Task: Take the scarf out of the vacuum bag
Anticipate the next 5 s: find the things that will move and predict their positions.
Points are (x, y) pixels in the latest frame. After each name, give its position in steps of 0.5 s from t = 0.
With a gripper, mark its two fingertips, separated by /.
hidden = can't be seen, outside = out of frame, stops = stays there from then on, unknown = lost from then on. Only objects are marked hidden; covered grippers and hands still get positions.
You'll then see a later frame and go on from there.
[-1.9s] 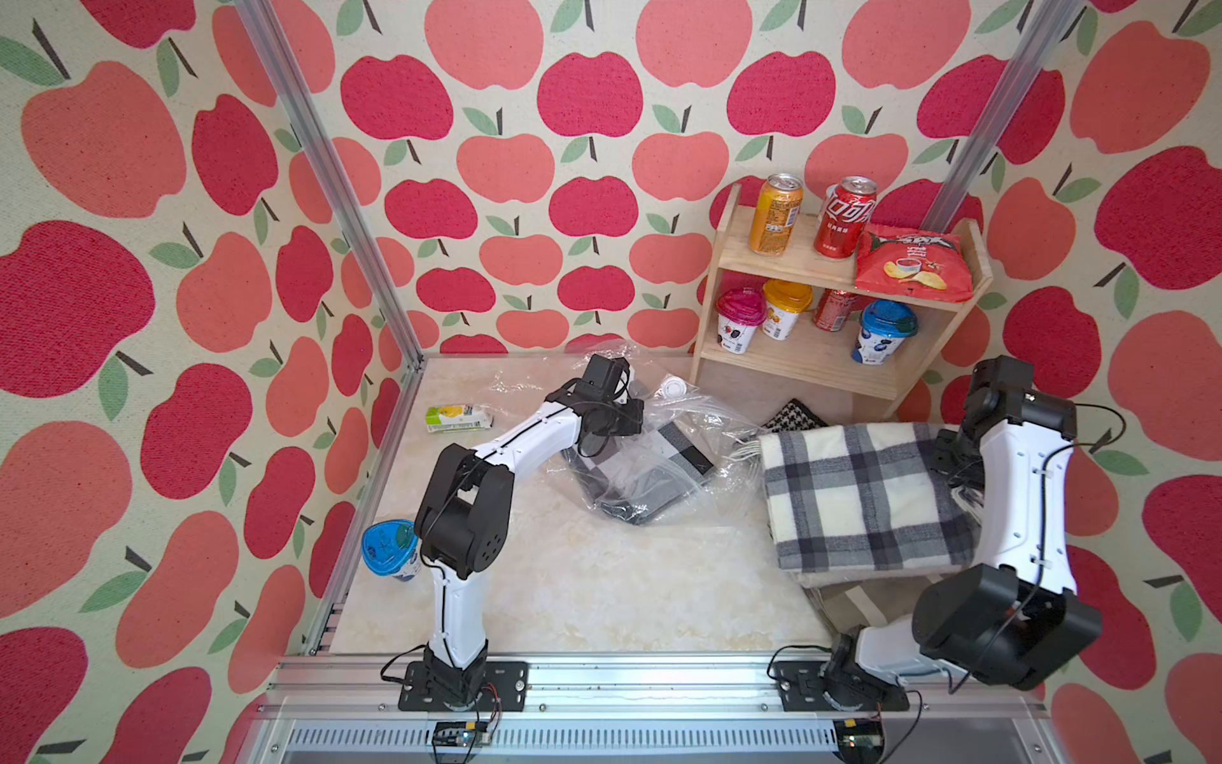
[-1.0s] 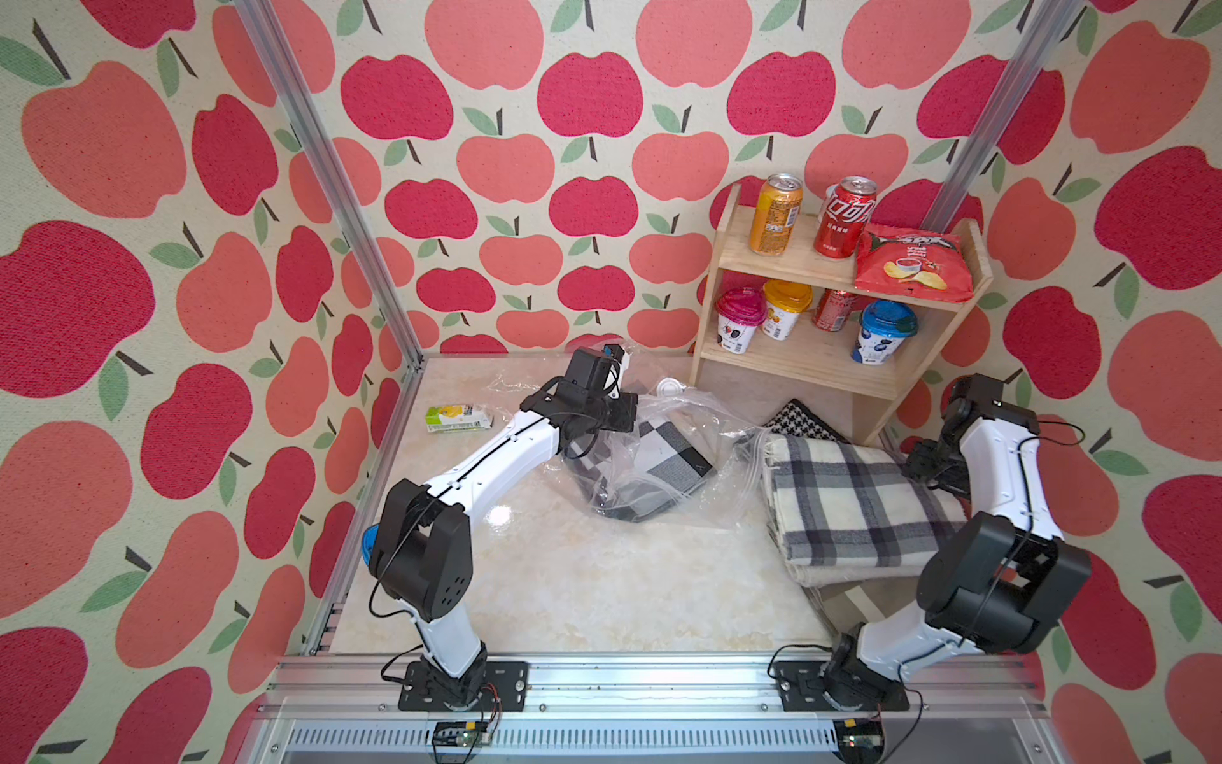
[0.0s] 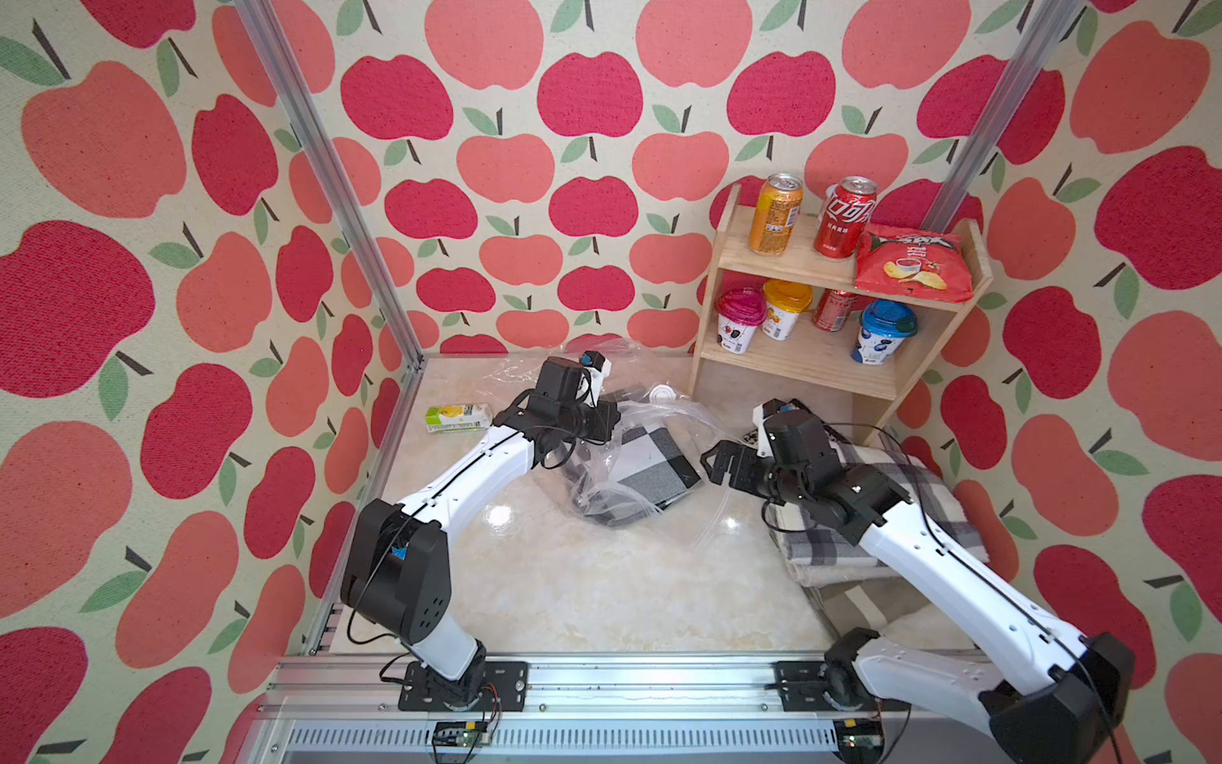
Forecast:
clear plastic vacuum bag: (619, 434) (619, 434) (622, 435) (624, 437) (624, 437) (623, 436) (620, 435) (611, 432) (592, 424) (592, 428) (597, 433)
black and grey block-check scarf: (636, 472) (636, 472) (637, 473) (639, 475) (640, 476) (638, 475) (633, 472) (622, 466) (600, 449) (598, 455) (606, 467)
navy plaid scarf: (626, 478) (626, 478) (628, 479) (630, 479) (630, 479) (629, 478) (625, 476) (613, 470) (586, 445) (584, 451) (592, 473)
robot's left gripper: (618, 416)/(619, 416) (629, 419)/(630, 419) (634, 429)/(635, 429) (639, 431)/(640, 431) (639, 431)/(640, 431) (639, 432)/(640, 432) (637, 432)/(638, 432) (612, 431)/(614, 431) (592, 425)/(593, 425) (587, 432)/(588, 432) (597, 431)/(599, 431)
robot's right gripper: (702, 458)/(746, 472) (649, 492)/(687, 506) (644, 494)/(673, 520) (630, 499)/(652, 531) (631, 491)/(644, 527) (640, 476)/(650, 513) (632, 465)/(640, 488) (623, 465)/(625, 470) (602, 443)/(605, 448) (603, 454)/(606, 458) (617, 470)/(621, 474)

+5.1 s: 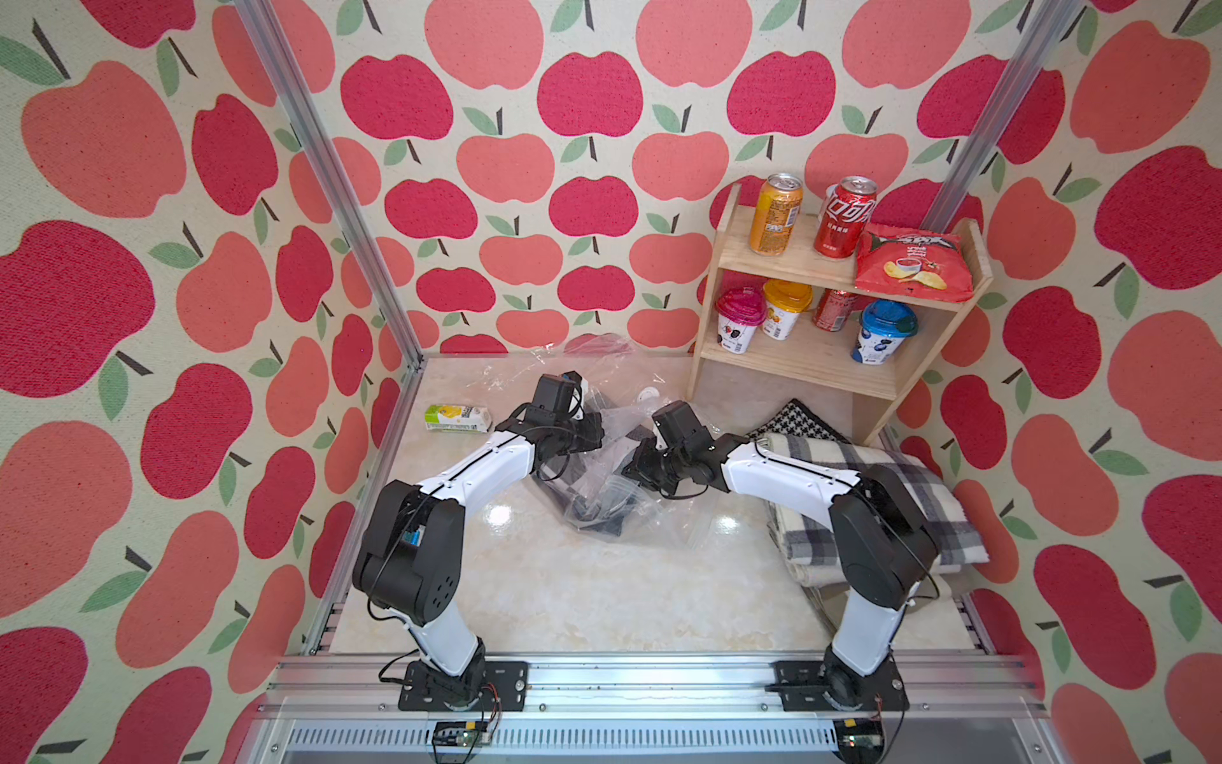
clear plastic vacuum bag: (598, 434) (605, 435) (619, 439) (621, 443) (625, 444) (628, 446) (626, 446) stops
black and grey block-check scarf: (607, 470) (622, 474) (647, 478) (668, 481) (684, 483) (690, 485) (685, 487) (661, 490) (672, 495) (681, 498) (688, 504)
navy plaid scarf: (594, 478) (613, 483) (636, 489) (659, 495) (674, 496) (680, 499) (676, 499) (652, 497) (658, 499) stops
robot's left gripper: (601, 433)/(602, 433) (611, 429)/(612, 429) (636, 414)/(637, 414) (630, 421)/(631, 421) (632, 422)/(633, 423) (635, 426)/(636, 426) (632, 431)/(633, 431) (607, 422)/(608, 422) (616, 433)/(617, 433) (620, 439)/(621, 439) (641, 462)/(642, 462)
robot's right gripper: (624, 472)/(628, 475) (653, 485)/(658, 488) (674, 485)/(680, 486) (697, 487)/(704, 488) (729, 476)/(735, 478) (744, 477)/(750, 479) (712, 499)/(718, 501) (673, 483)/(698, 495) (695, 489)/(729, 511) (680, 540)/(704, 574) (679, 532)/(691, 569)

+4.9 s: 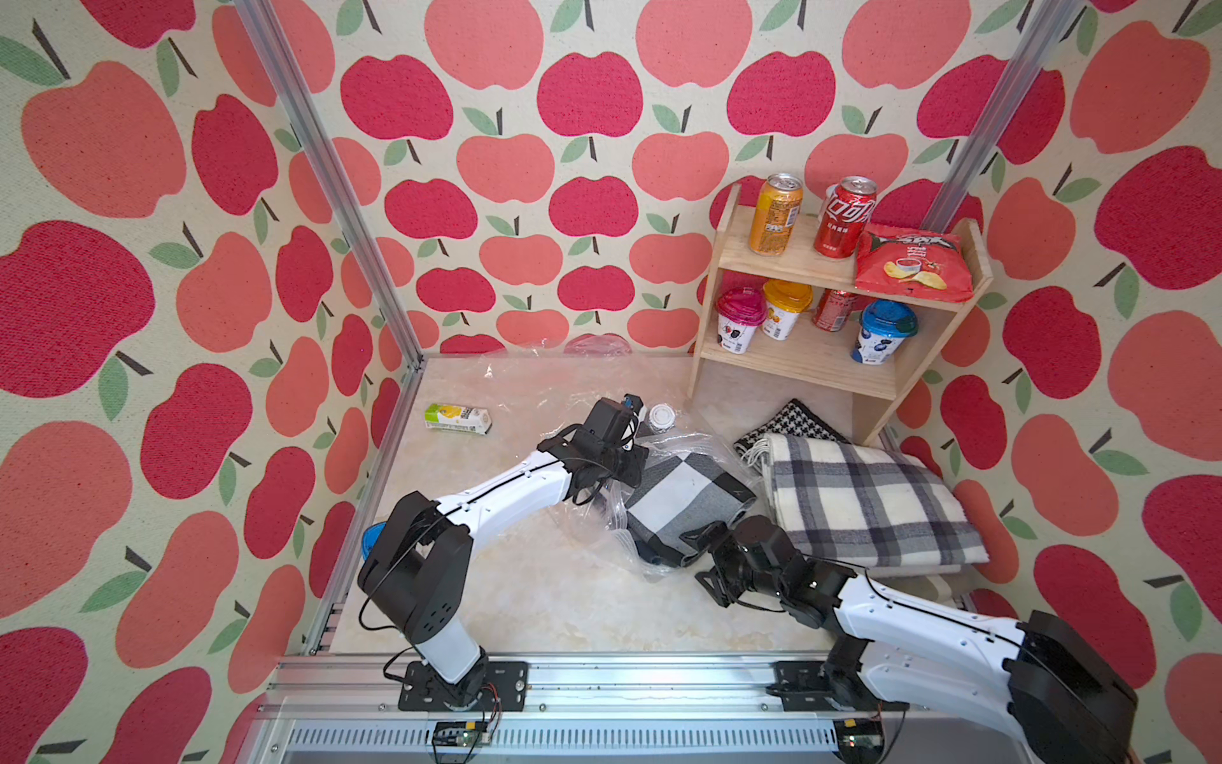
black and grey block-check scarf: (687, 502) (692, 509) (690, 510) (687, 507) (685, 506) (682, 503) (677, 499) (674, 486) (682, 485) (706, 477) (742, 464)
robot's left gripper: (638, 459)/(640, 459) (648, 482)/(650, 482) (651, 509)/(652, 509) (602, 444)/(641, 455) (557, 431)/(596, 414) (551, 461)/(585, 439) (548, 463)/(583, 441) stops
robot's right gripper: (681, 537)/(696, 575) (672, 531)/(681, 563) (679, 542)/(679, 543) (675, 532)/(676, 533) (677, 537)/(677, 538) (682, 538)/(682, 539) (673, 525)/(674, 526) (706, 500)/(707, 501) (739, 467)/(741, 467) (766, 423)/(768, 423) (801, 387)/(802, 387)

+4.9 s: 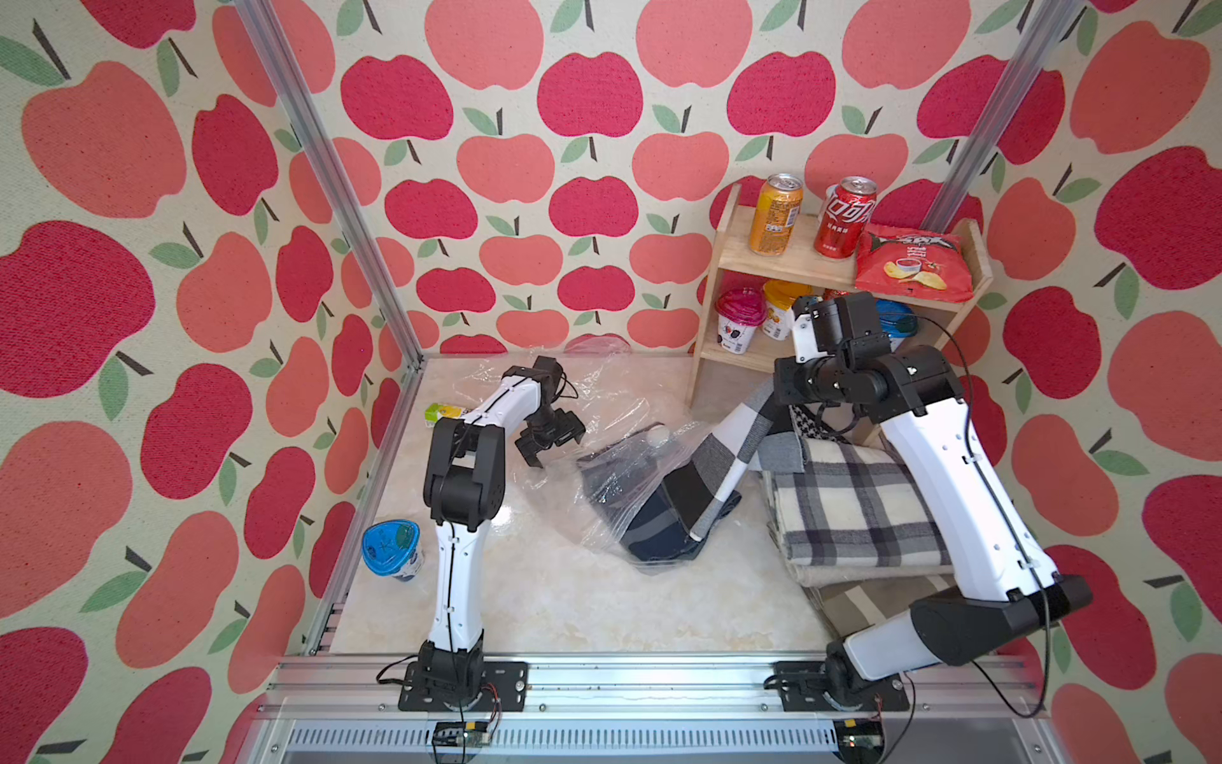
black and grey block-check scarf: (729, 458) (794, 487) (807, 500) (819, 514) (827, 521) (827, 521) (827, 521) (821, 520) (821, 507) stops
robot's right gripper: (782, 378)/(783, 378) (880, 425)/(882, 426) (932, 441)/(934, 443) (938, 485)/(940, 487) (918, 538)/(922, 550) (914, 486)/(927, 543) (910, 498)/(906, 553) (897, 495)/(895, 532) (905, 438)/(905, 443) (899, 476)/(904, 532) (863, 478)/(885, 531)

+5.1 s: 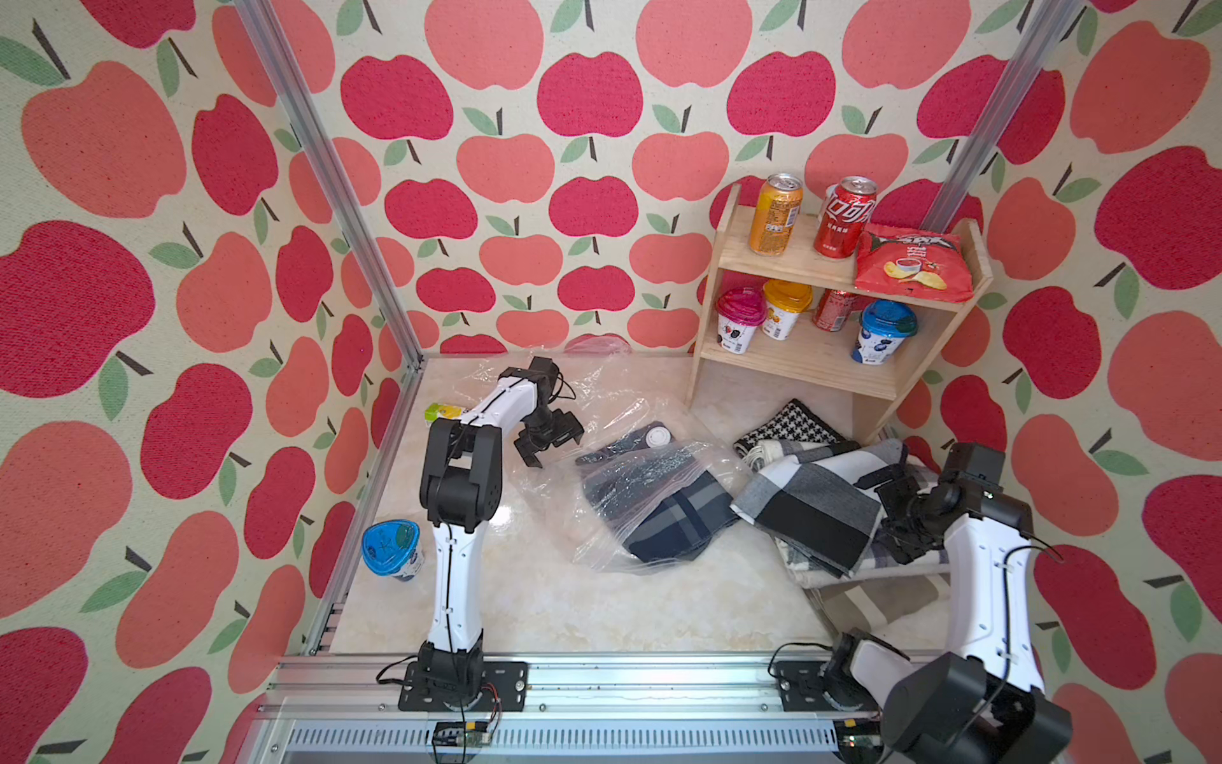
robot's left gripper: (543, 466)/(578, 444) (546, 431)/(588, 417) (602, 431)/(647, 433) (620, 455)/(661, 467) (642, 469)/(679, 496) (655, 491)/(688, 527) (660, 493)/(662, 495) (625, 459)/(626, 460) (615, 452)/(617, 452) (622, 445)/(625, 446) (626, 447)/(628, 448)
robot's right gripper: (856, 485)/(879, 537) (848, 516)/(874, 561) (842, 543)/(849, 556) (838, 539)/(839, 541) (813, 563)/(814, 568) (807, 520)/(816, 571) (782, 501)/(802, 545) (682, 483)/(726, 498) (668, 475)/(710, 478) (662, 499)/(704, 496) (685, 495)/(727, 495)

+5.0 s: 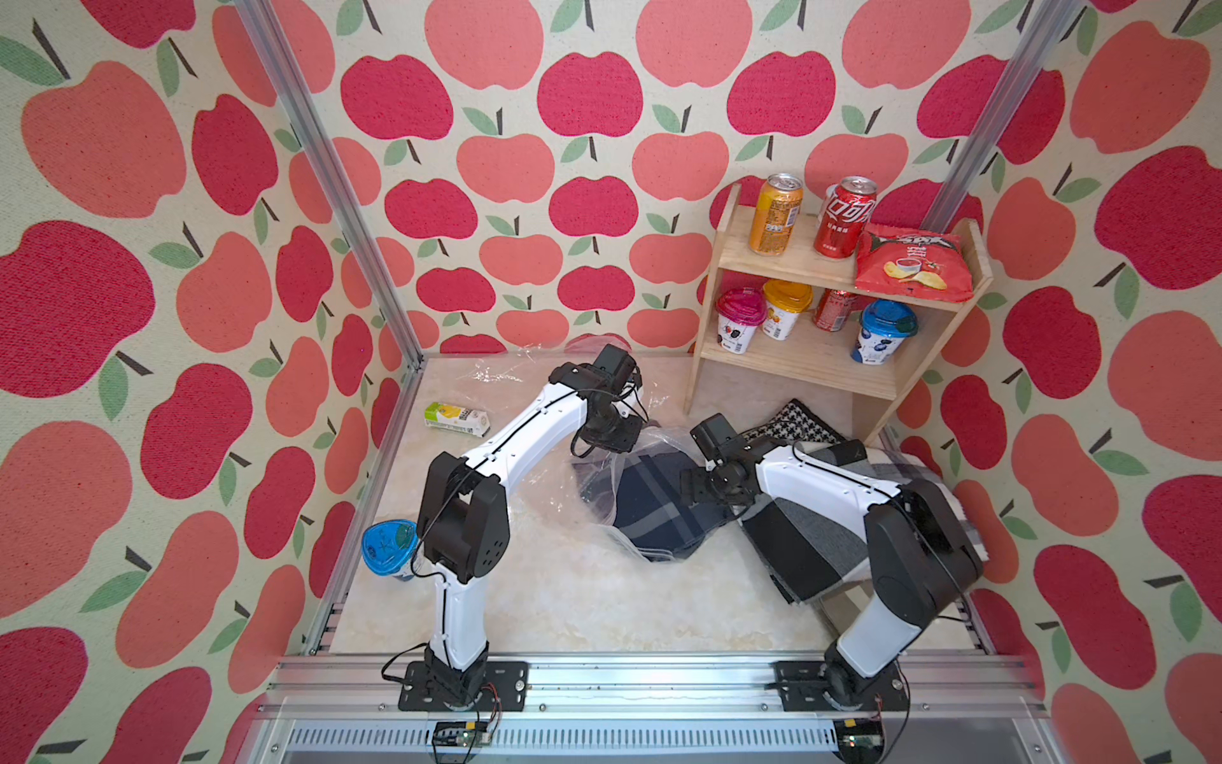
clear plastic vacuum bag: (596, 441) (596, 439) (597, 440) (597, 441) (595, 442) (594, 443) (586, 442) (573, 434) (564, 435) (559, 442) (562, 446)
navy plaid scarf: (653, 495) (651, 491) (651, 492) (651, 492) (650, 492) (649, 491) (638, 486) (614, 468) (611, 467) (627, 477) (648, 493)
robot's left gripper: (626, 447)/(628, 448) (627, 449)/(630, 449) (627, 447)/(630, 447) (628, 439)/(634, 441) (606, 427)/(649, 435) (542, 459)/(582, 441) (529, 478)/(566, 453) (517, 460)/(551, 434) (509, 456)/(540, 429) (501, 460)/(532, 434) (498, 461)/(530, 435)
robot's right gripper: (685, 495)/(727, 495) (689, 499)/(724, 497) (698, 500)/(700, 500) (707, 497)/(709, 497) (708, 493)/(710, 492) (706, 492)/(708, 492) (686, 490)/(689, 490) (658, 459)/(660, 459) (656, 459)/(659, 459) (670, 464)/(673, 464) (699, 491)/(702, 491)

